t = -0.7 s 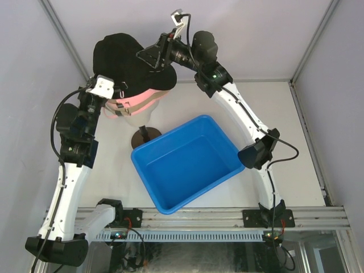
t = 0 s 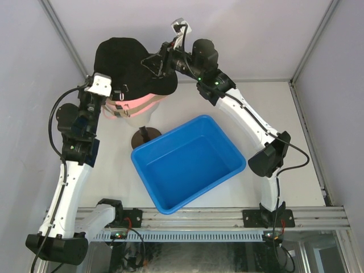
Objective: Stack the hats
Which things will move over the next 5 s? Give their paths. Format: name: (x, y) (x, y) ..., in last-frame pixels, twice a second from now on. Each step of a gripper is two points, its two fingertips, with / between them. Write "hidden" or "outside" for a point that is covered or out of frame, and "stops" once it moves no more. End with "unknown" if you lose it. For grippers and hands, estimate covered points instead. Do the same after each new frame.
black baseball cap: (127, 62) (128, 63) (130, 65) (133, 65) (135, 62) stops
robot's left gripper: (96, 72)/(97, 72) (96, 72)/(97, 72) (96, 72)/(97, 73) (95, 73)/(99, 74) (99, 76)/(103, 77) (99, 76)/(102, 77) (100, 76)/(103, 77) (100, 76)/(103, 77) (95, 76)/(104, 78) (89, 76)/(101, 78) (81, 85)/(94, 86)
robot's right gripper: (142, 63)/(148, 60) (146, 66)/(151, 63) (145, 72)/(155, 67) (149, 76)/(160, 70) (170, 79)/(181, 77) (173, 71)/(179, 71) (169, 69)/(174, 68) (172, 73)/(175, 70) (175, 74)/(179, 72) (182, 71)/(187, 70) (187, 71)/(192, 71)

